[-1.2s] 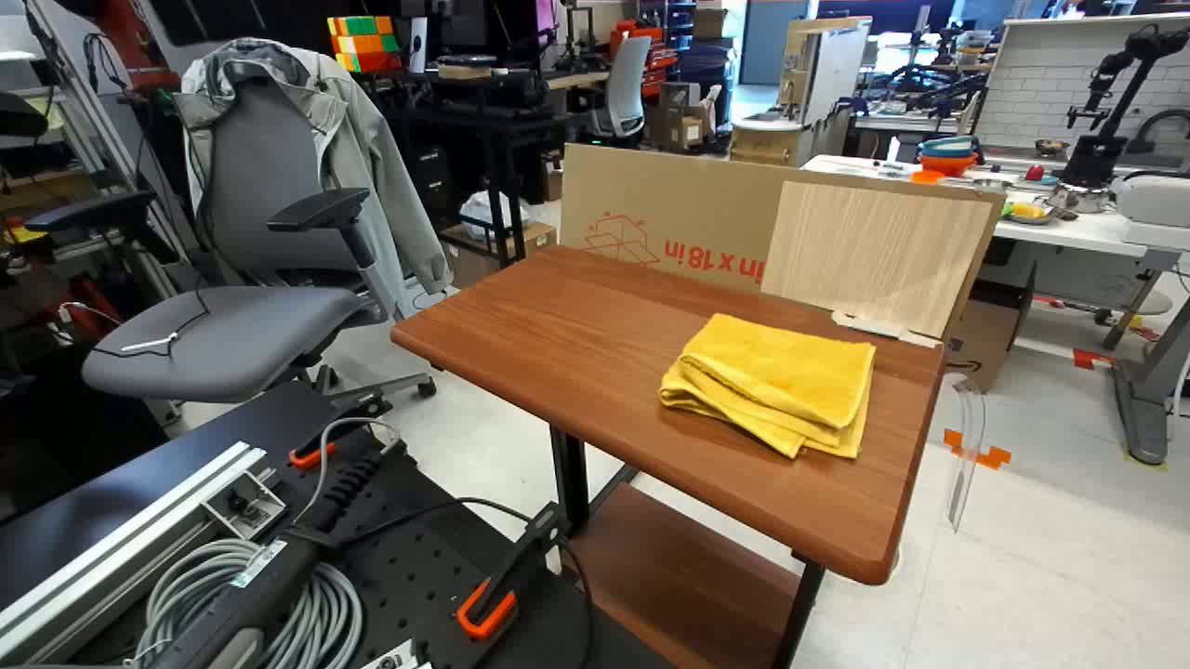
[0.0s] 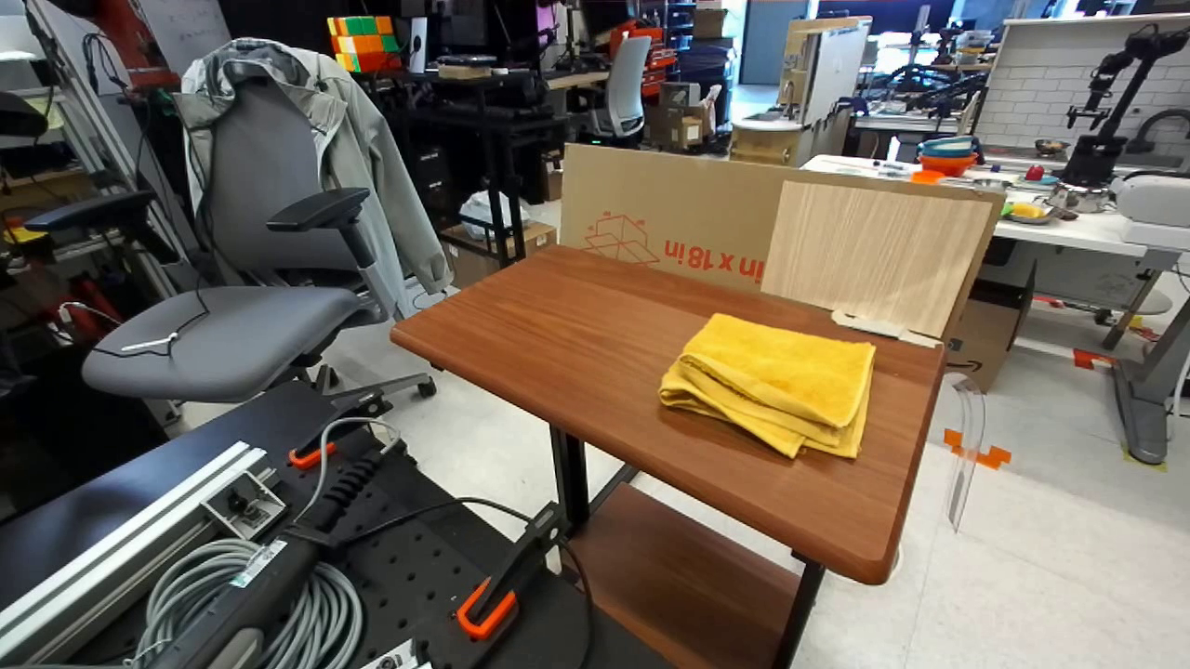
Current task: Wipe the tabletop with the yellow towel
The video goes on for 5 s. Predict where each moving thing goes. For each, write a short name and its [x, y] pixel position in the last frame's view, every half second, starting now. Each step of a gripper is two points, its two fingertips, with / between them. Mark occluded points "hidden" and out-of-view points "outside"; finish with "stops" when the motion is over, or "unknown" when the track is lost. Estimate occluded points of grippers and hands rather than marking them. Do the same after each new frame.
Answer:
yellow towel: [768, 383] [768, 383] [768, 383] [768, 383] [768, 383] [768, 383] [738, 372] [663, 344] [600, 323] [587, 310] [721, 324]
gripper: [612, 27]/[561, 4] [823, 174]/[789, 121] [868, 205]/[840, 151] [761, 258]/[763, 207] [753, 329]/[775, 282] [773, 353]/[799, 309] [741, 401]/[768, 359] [681, 388]/[704, 351] [548, 350]/[566, 316] [572, 333]/[588, 296] [718, 335]/[743, 294]

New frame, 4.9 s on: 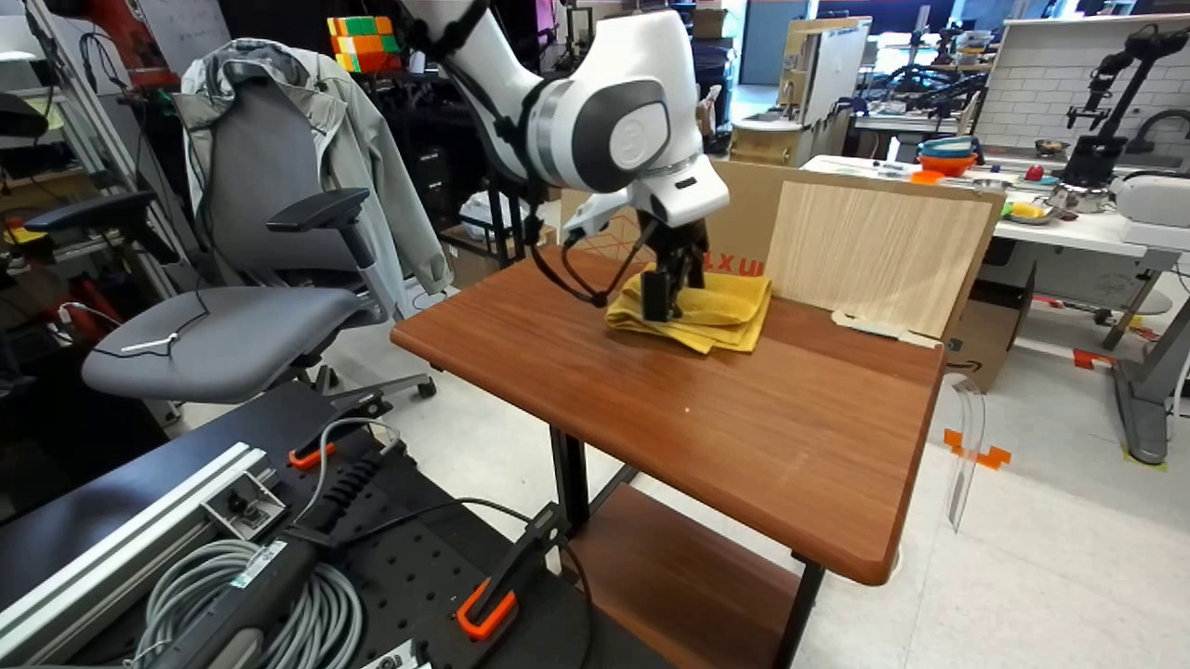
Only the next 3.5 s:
yellow towel: [692, 310] [803, 361] [834, 396] [739, 376] [586, 336] [517, 304] [593, 290] [643, 290]
gripper: [681, 329]/[702, 289] [821, 394]/[862, 349] [879, 466]/[936, 422] [735, 394]/[773, 354] [591, 370]/[618, 336] [537, 333]/[562, 303] [620, 317]/[647, 284] [693, 303]/[725, 267]

